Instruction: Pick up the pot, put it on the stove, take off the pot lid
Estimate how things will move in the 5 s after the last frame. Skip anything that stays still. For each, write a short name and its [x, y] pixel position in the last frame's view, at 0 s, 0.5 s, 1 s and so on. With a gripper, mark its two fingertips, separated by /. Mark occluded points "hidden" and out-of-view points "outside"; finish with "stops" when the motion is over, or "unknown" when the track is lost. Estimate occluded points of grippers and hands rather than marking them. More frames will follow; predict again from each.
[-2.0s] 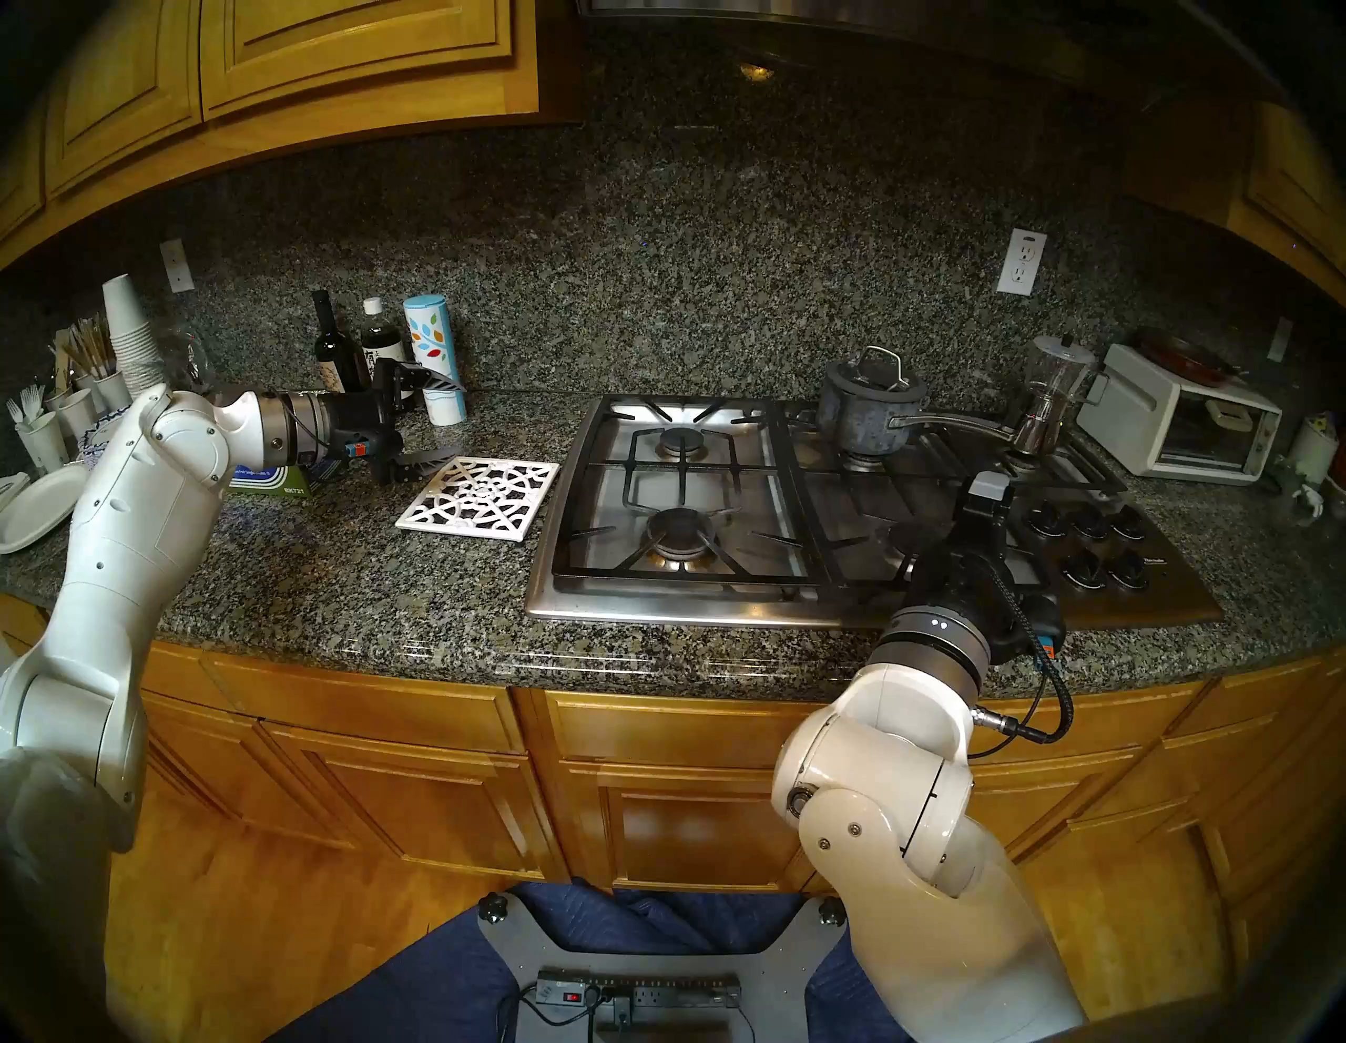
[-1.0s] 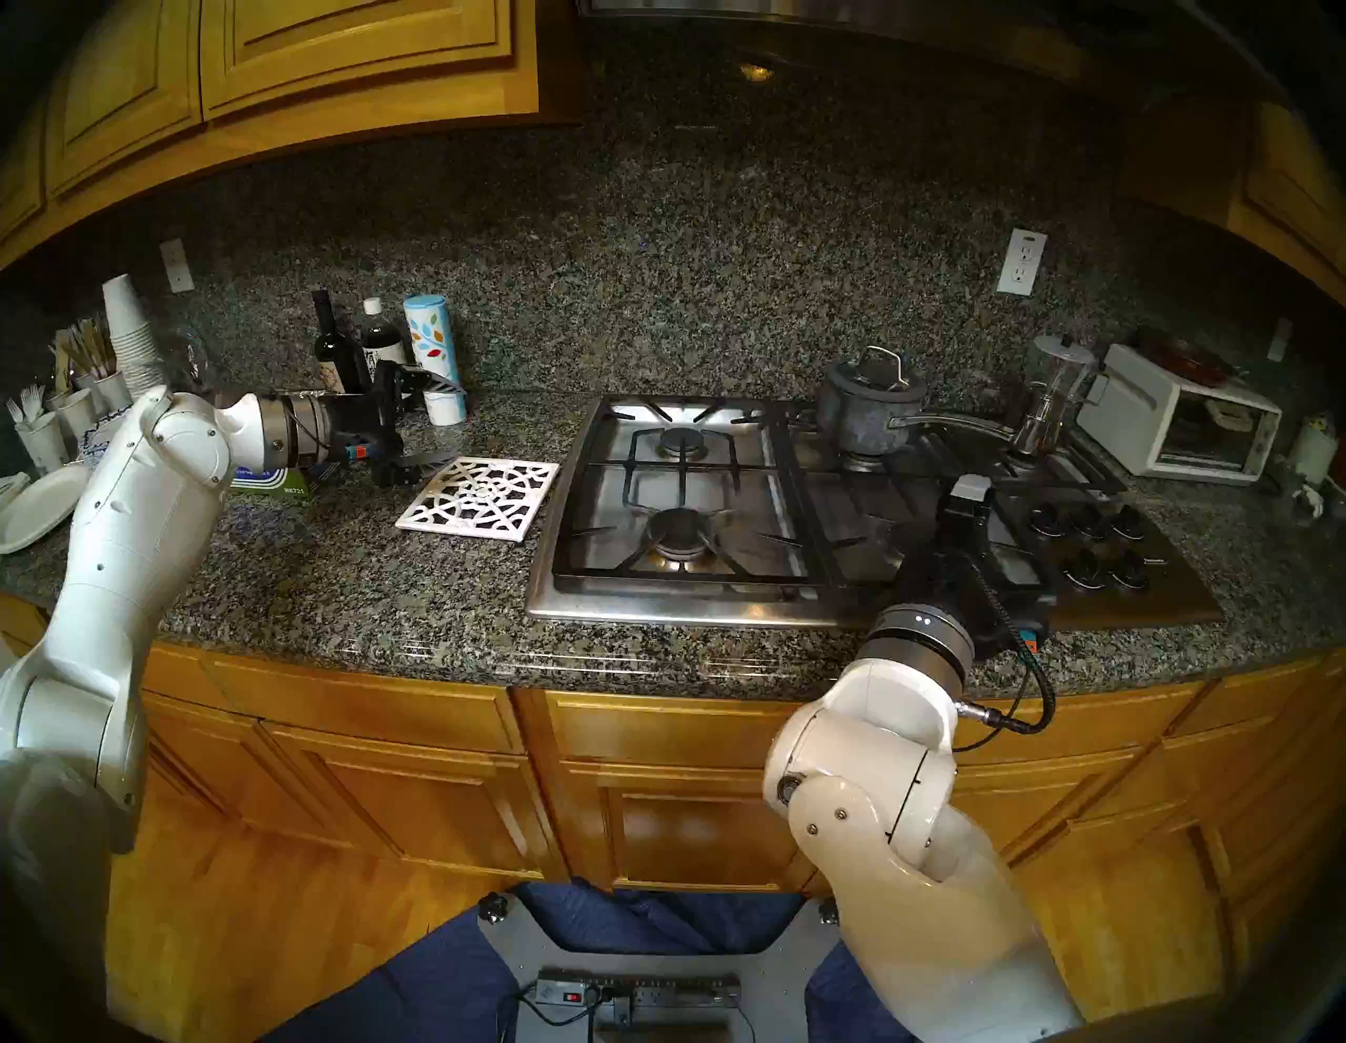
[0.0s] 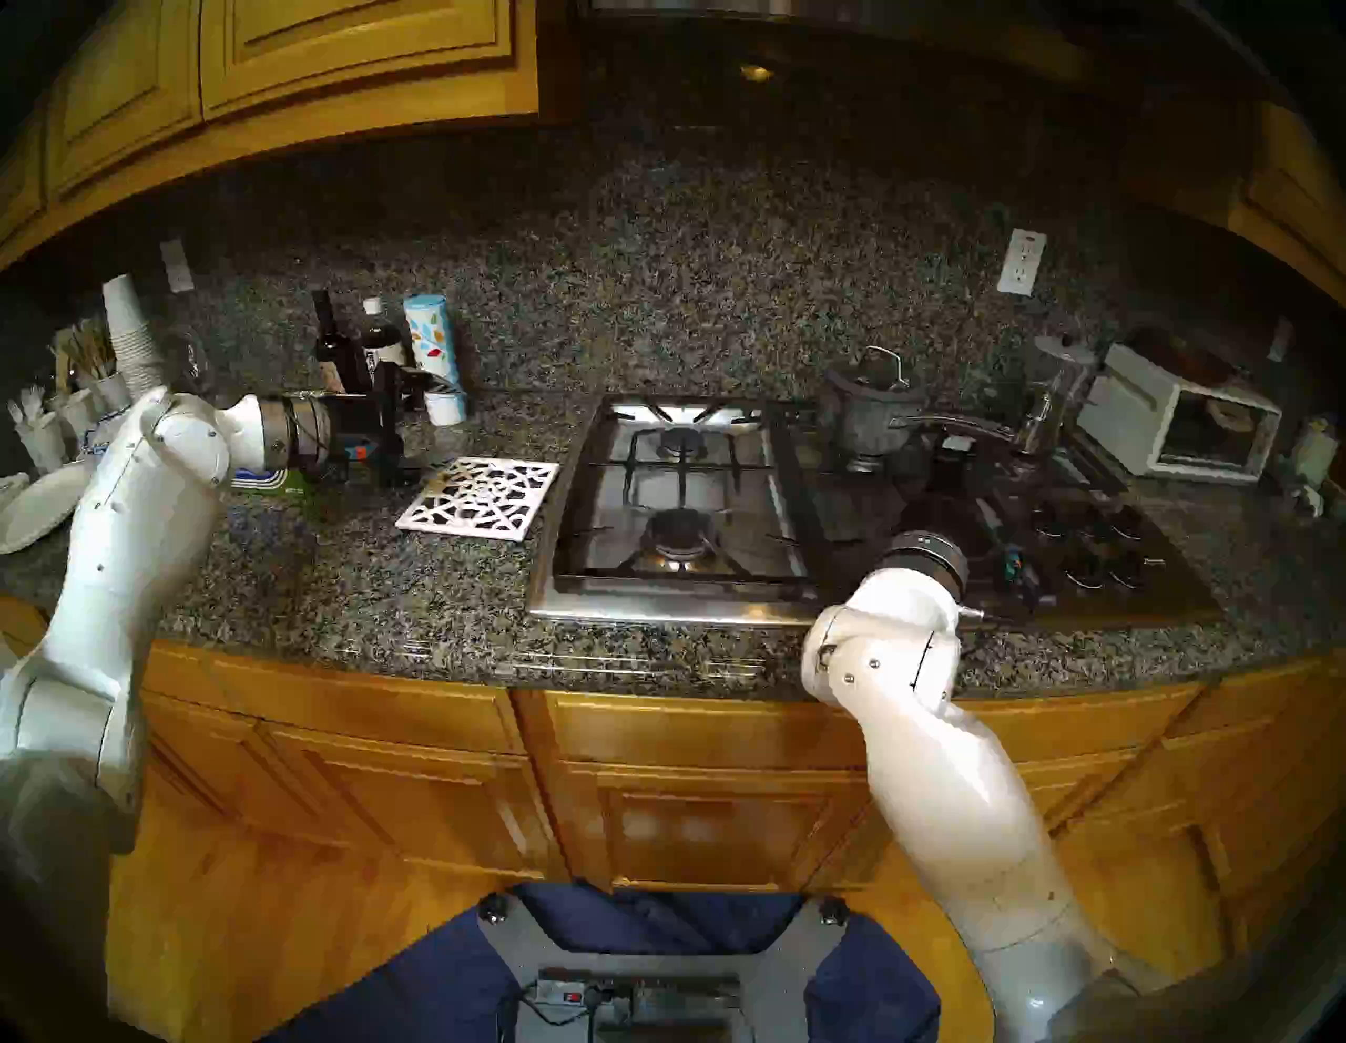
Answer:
robot's right gripper: [955, 519]/[964, 456] [946, 492]/[952, 433] [931, 472]/[936, 415] [921, 455]/[929, 400] [928, 447]/[938, 396] [940, 427]/[953, 377] [923, 427]/[939, 379] [926, 427]/[942, 378] [937, 427]/[953, 378] [935, 423]/[947, 383] [937, 408]/[939, 403]

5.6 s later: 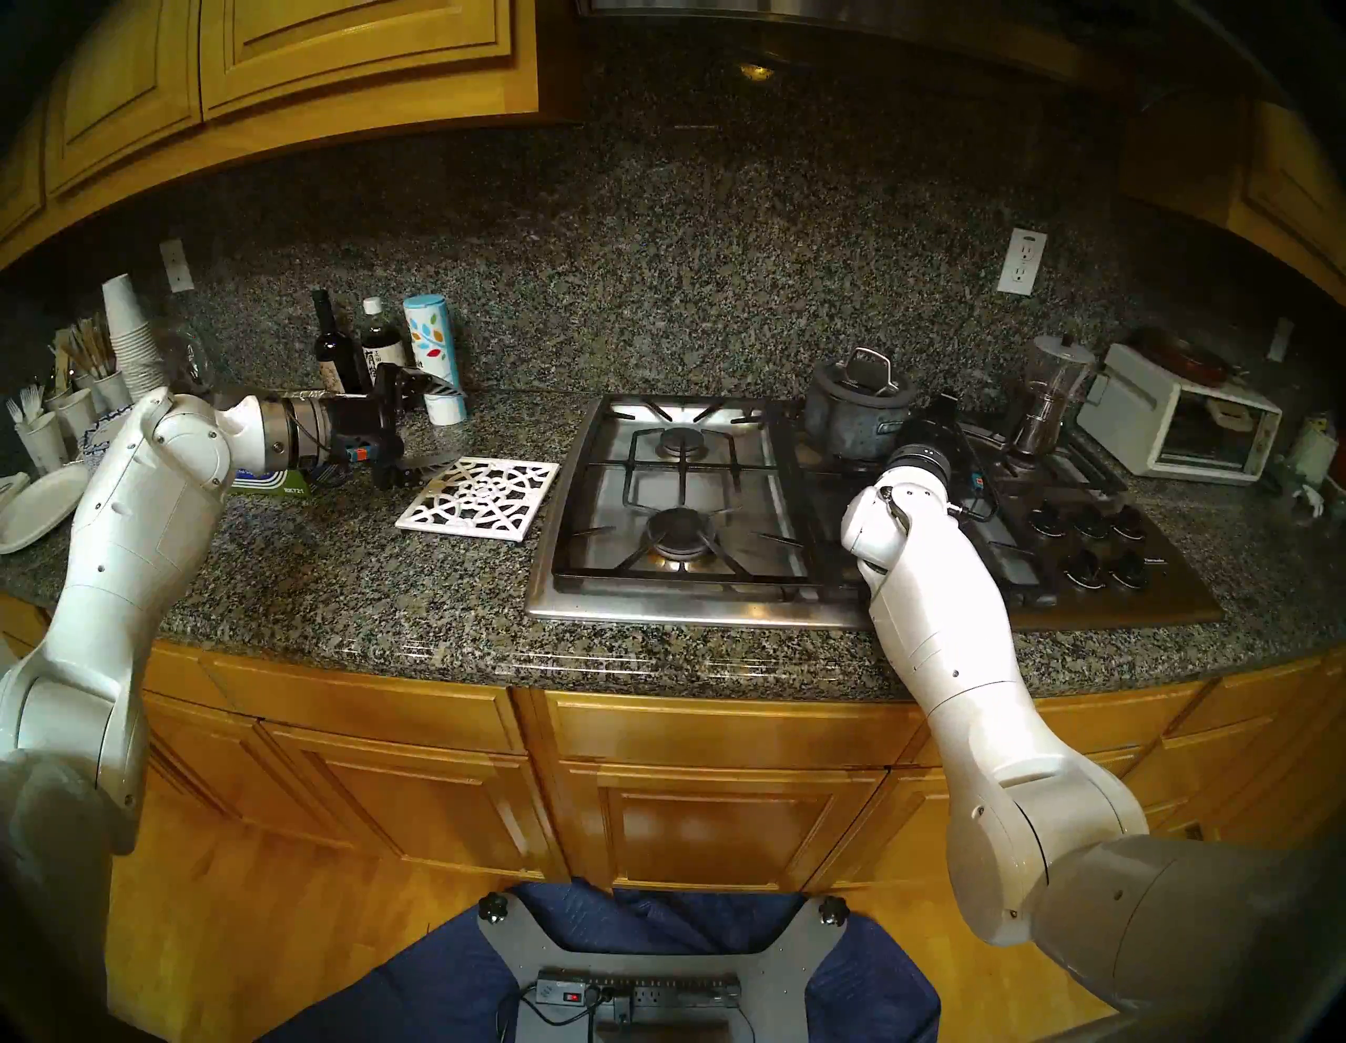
gray saucepan with lid: [864, 410] [854, 413] [846, 414] [848, 409] [845, 393] [821, 371] [803, 365] [791, 376] [777, 390] [763, 398] [749, 407]
robot's right gripper: [936, 422]/[938, 417] [929, 416]/[930, 412] [924, 408]/[926, 404] [928, 404]/[931, 400] [931, 387]/[934, 383] [906, 362]/[909, 358] [888, 360]/[891, 355] [878, 373]/[880, 368] [866, 391]/[869, 386] [853, 397]/[856, 393] [838, 408]/[841, 403]

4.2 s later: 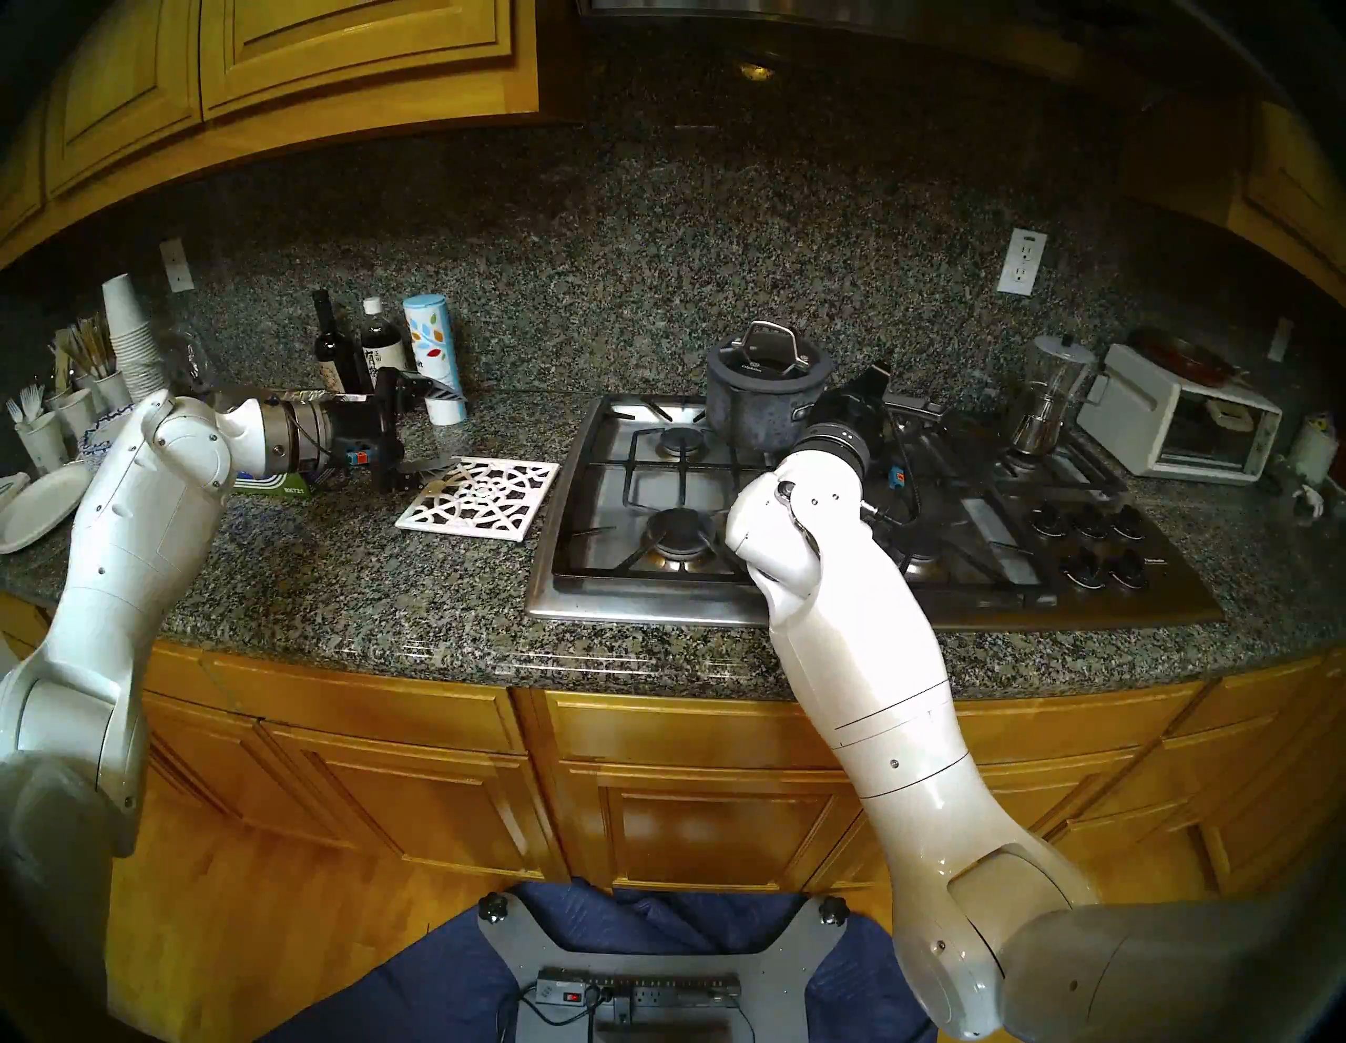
gray saucepan with lid: [770, 395] [758, 400] [740, 417] [722, 441] [714, 465] [716, 483] [721, 491] [721, 493] [720, 494] [718, 484] [709, 482]
robot's right gripper: [859, 395]/[862, 391] [848, 400]/[851, 395] [830, 416]/[833, 411] [818, 437]/[821, 432] [805, 461]/[808, 456] [814, 480]/[817, 475] [823, 487]/[826, 482] [830, 486]/[833, 481] [826, 486]/[829, 481] [820, 471]/[823, 466] [808, 466]/[811, 460]

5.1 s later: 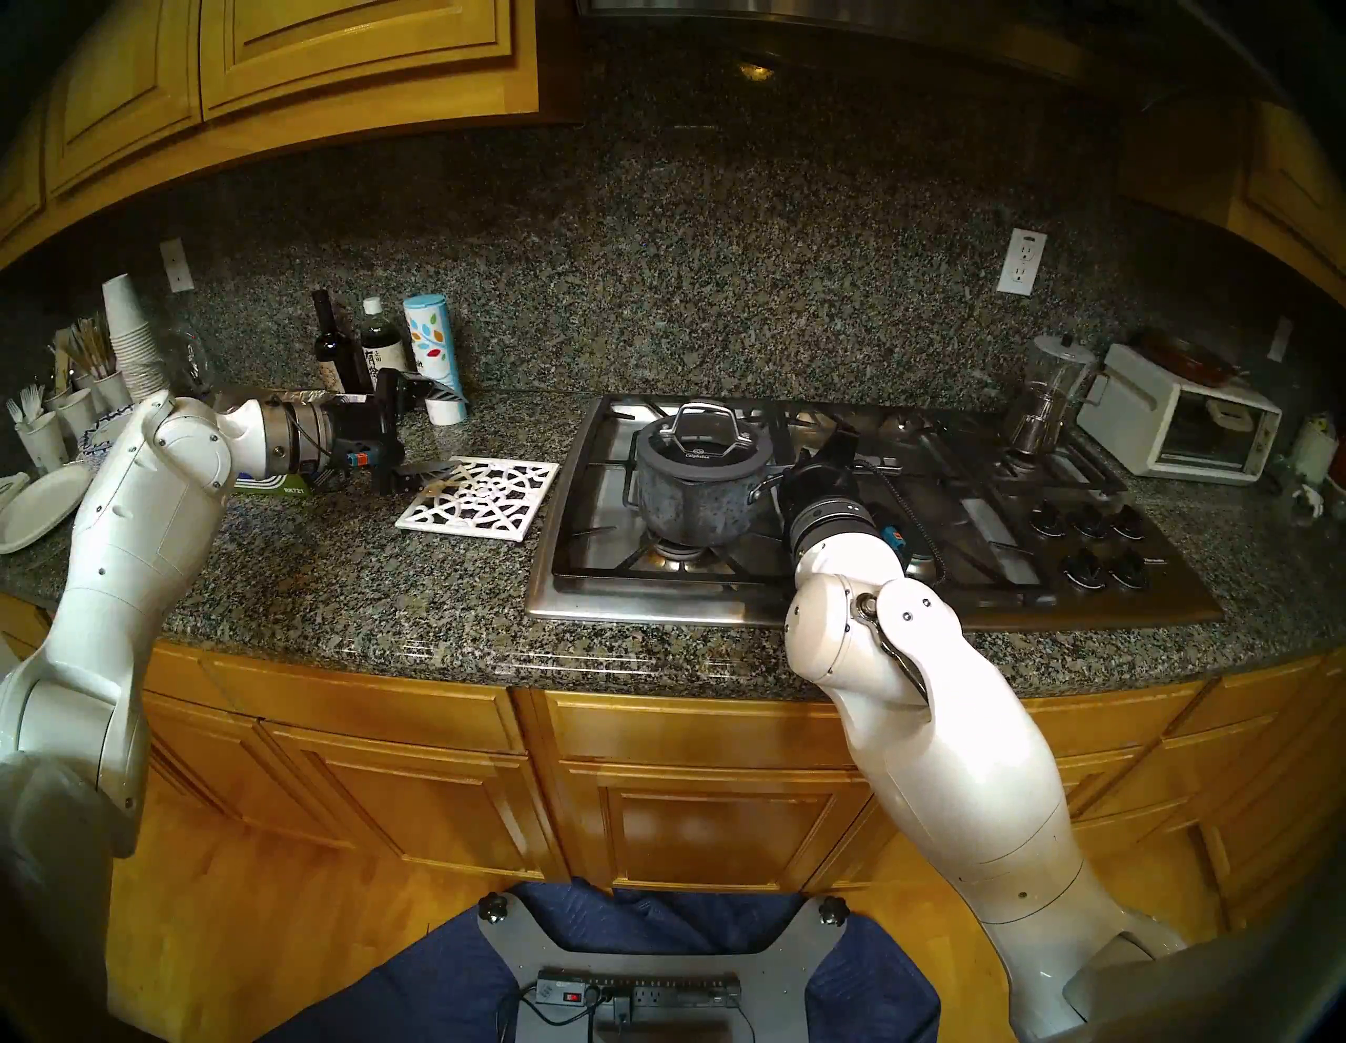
robot's left gripper: [438, 404]/[433, 465] [438, 403]/[433, 465] [439, 403]/[433, 464] [439, 403]/[434, 464] [439, 402]/[434, 464] [439, 402]/[434, 464] [439, 402]/[434, 464] [439, 402]/[434, 464] [438, 399]/[433, 461] [423, 383]/[416, 446] [421, 375]/[413, 445]
robot's right gripper: [808, 467]/[810, 461] [804, 479]/[836, 418] [807, 488]/[839, 426] [814, 502]/[850, 439] [815, 522]/[854, 456] [835, 524]/[878, 454] [836, 539]/[874, 468] stops

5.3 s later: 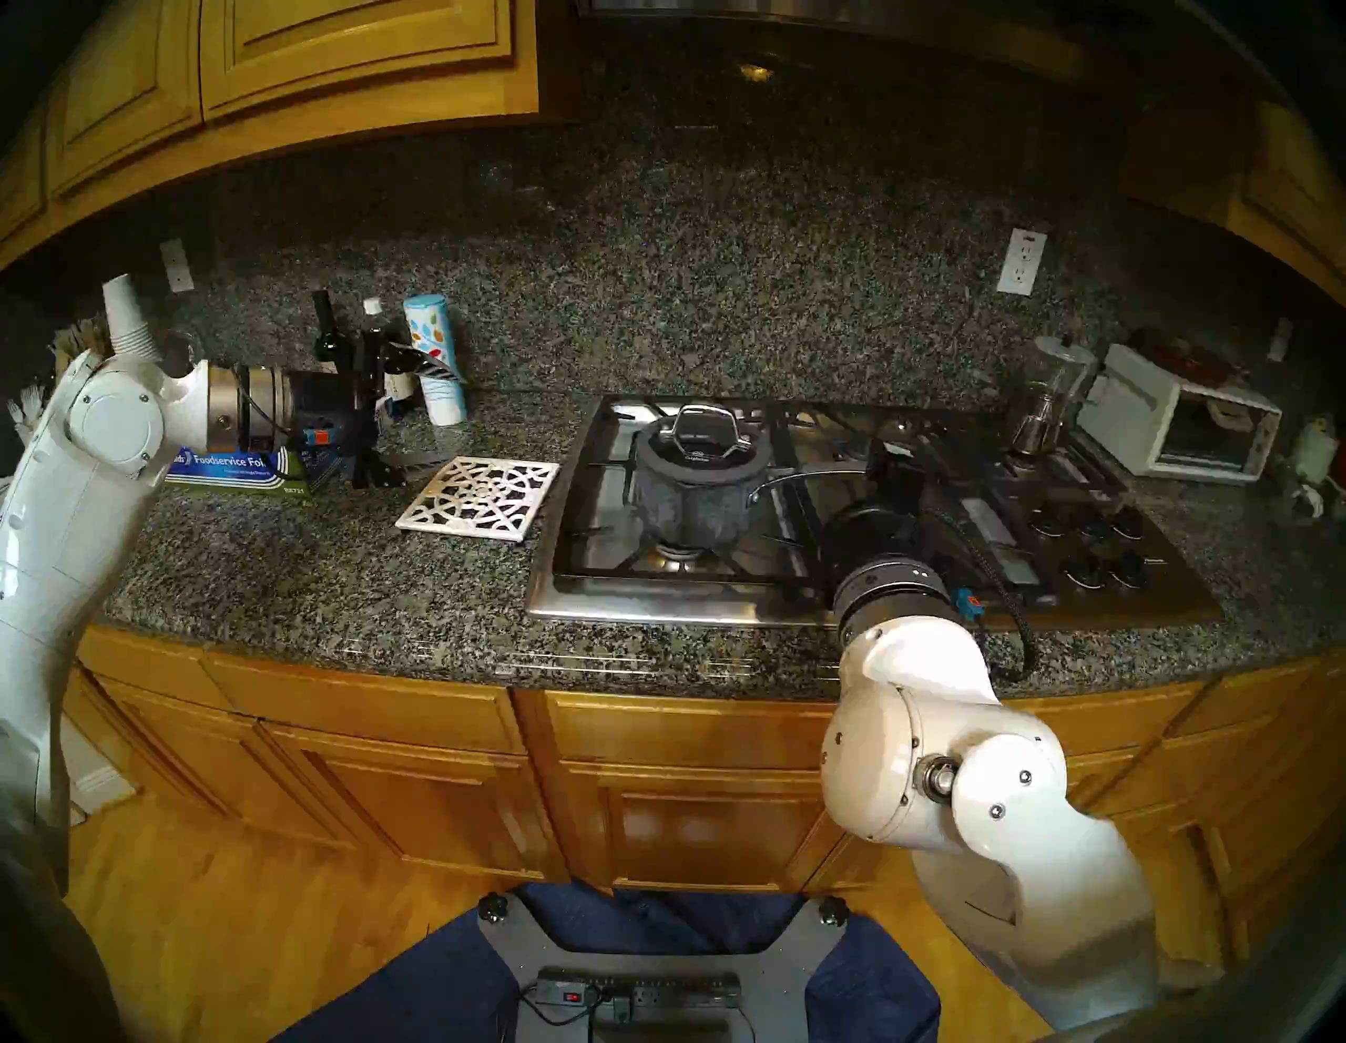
robot's left gripper: [429, 382]/[421, 456] [453, 395]/[443, 477] [488, 410]/[477, 495] [512, 399]/[502, 487] [516, 396]/[507, 484] [518, 395]/[509, 484] [518, 395]/[509, 484] [518, 396]/[509, 484] [541, 395]/[529, 487] [582, 396]/[570, 486] [629, 367]/[614, 457]

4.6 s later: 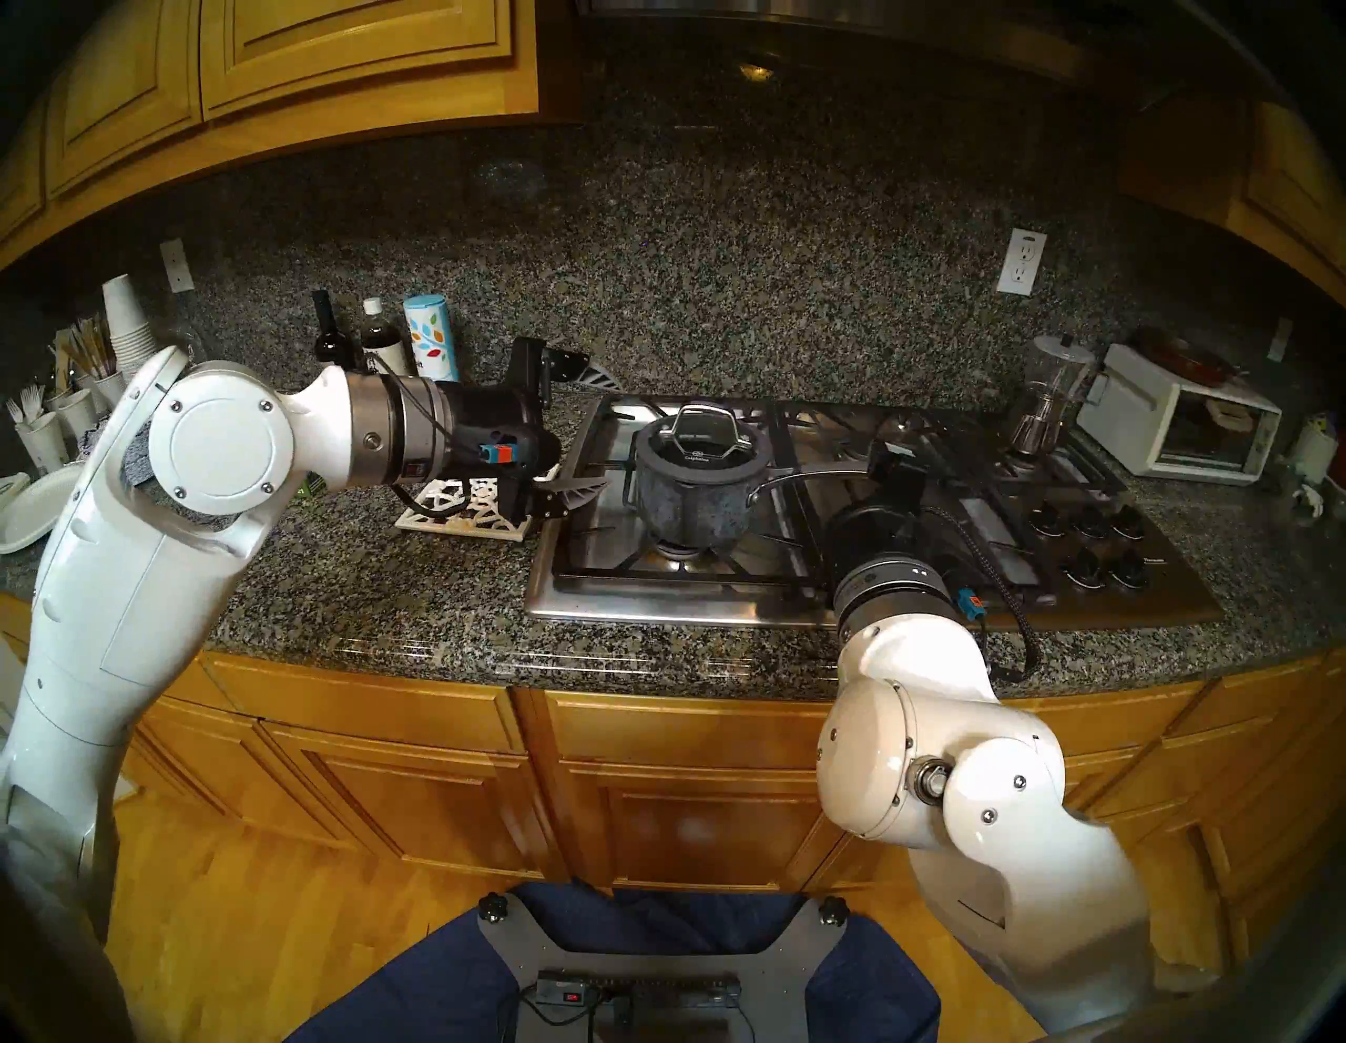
robot's left gripper: [591, 392]/[579, 481] [637, 362]/[622, 453] [664, 351]/[649, 439] [675, 348]/[659, 433] [683, 330]/[665, 417] [685, 325]/[668, 412] [687, 322]/[670, 407] [708, 318]/[689, 404] [714, 327]/[694, 412] [713, 343]/[694, 424] [719, 345]/[699, 424]

